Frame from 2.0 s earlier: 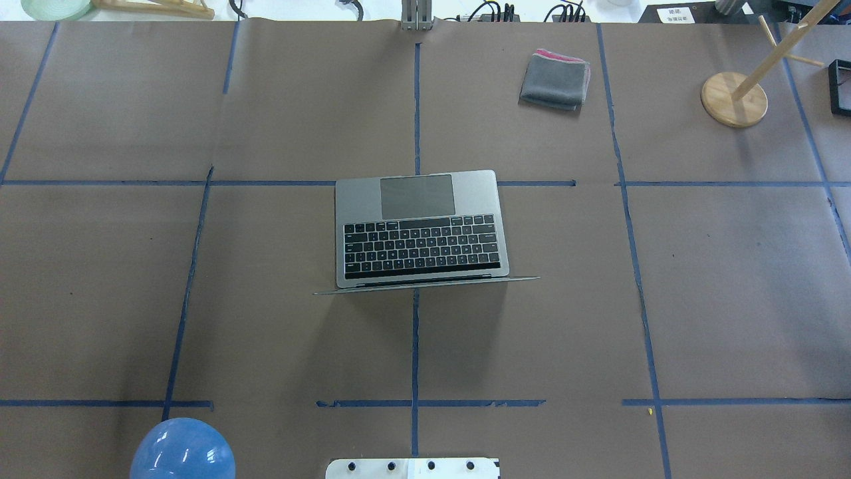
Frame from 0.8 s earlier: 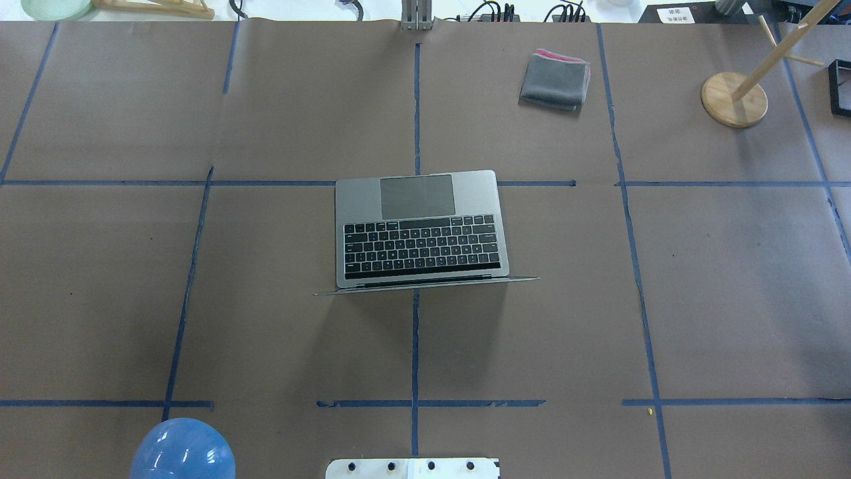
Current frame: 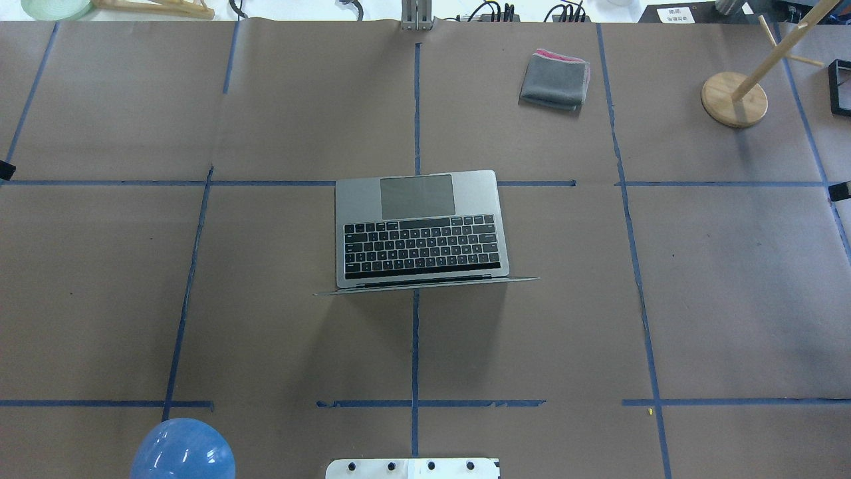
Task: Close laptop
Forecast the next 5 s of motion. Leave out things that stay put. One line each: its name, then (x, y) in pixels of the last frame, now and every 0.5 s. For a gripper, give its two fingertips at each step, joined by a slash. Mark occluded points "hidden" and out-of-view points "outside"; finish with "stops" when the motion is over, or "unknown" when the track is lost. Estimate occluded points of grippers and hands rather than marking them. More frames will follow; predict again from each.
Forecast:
robot's left gripper: (0, 171)/(39, 185) (105, 219)/(141, 224) (184, 266)/(211, 266) (244, 309)/(244, 309) (291, 339)/(291, 339) (315, 332)/(316, 332) (326, 329)/(327, 329) (326, 327)/(327, 327) (324, 312)/(325, 312) (326, 295)/(326, 295) (325, 277)/(326, 276)
robot's right gripper: (797, 199)/(836, 199) (722, 226)/(755, 229) (656, 269)/(674, 269) (637, 312)/(637, 312) (598, 346)/(598, 346) (568, 339)/(568, 339) (538, 318)/(538, 318) (527, 307)/(527, 307) (513, 296)/(513, 296) (518, 283)/(518, 283) (519, 258)/(519, 258)

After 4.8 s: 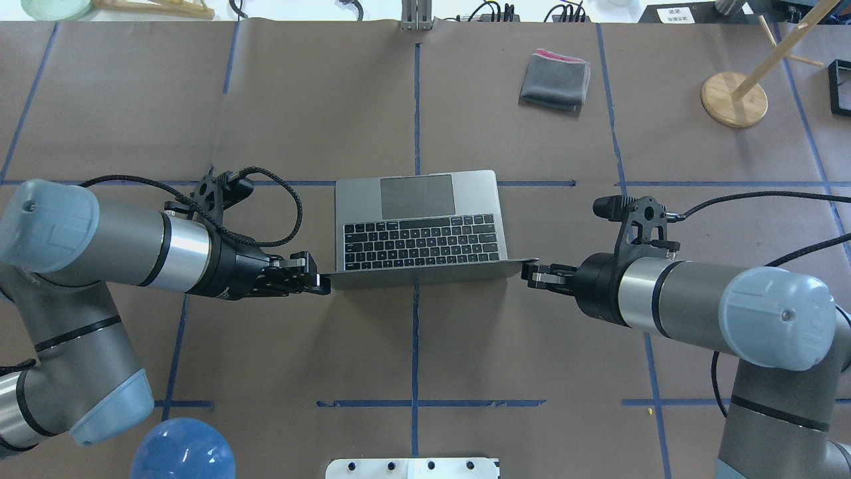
robot's left gripper: (327, 284)/(328, 284) (320, 264)/(321, 264) (329, 245)/(330, 244) (335, 228)/(335, 227) (334, 207)/(335, 207) (336, 194)/(336, 194) (337, 190)/(337, 190) (336, 194)/(336, 194) (330, 196)/(338, 194) (244, 189)/(292, 186) (70, 150)/(127, 164)
robot's right gripper: (522, 268)/(522, 268) (518, 247)/(518, 247) (513, 228)/(513, 228) (513, 210)/(513, 210) (507, 193)/(507, 193) (496, 178)/(496, 178) (493, 178)/(493, 178) (490, 178)/(490, 178) (503, 173)/(506, 174) (550, 155)/(590, 156) (700, 148)/(750, 140)

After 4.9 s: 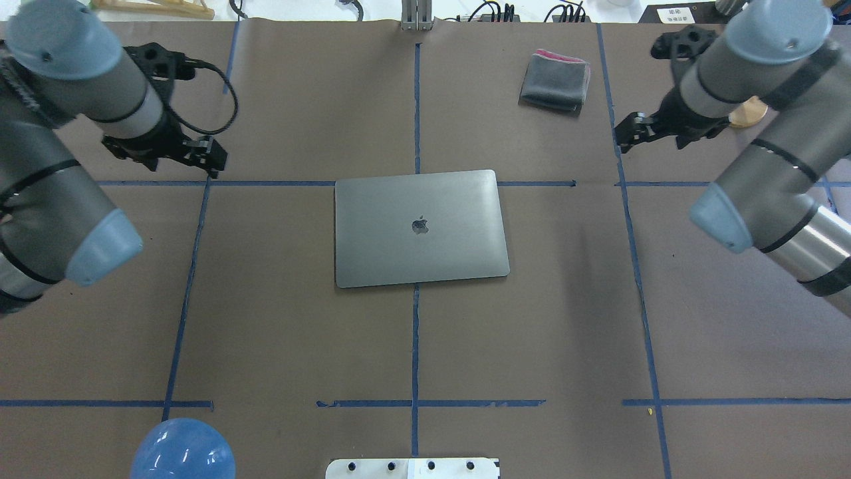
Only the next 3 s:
robot's left gripper: (91, 154)/(148, 166) outside outside outside stops
robot's right gripper: (682, 148)/(732, 141) outside outside stops

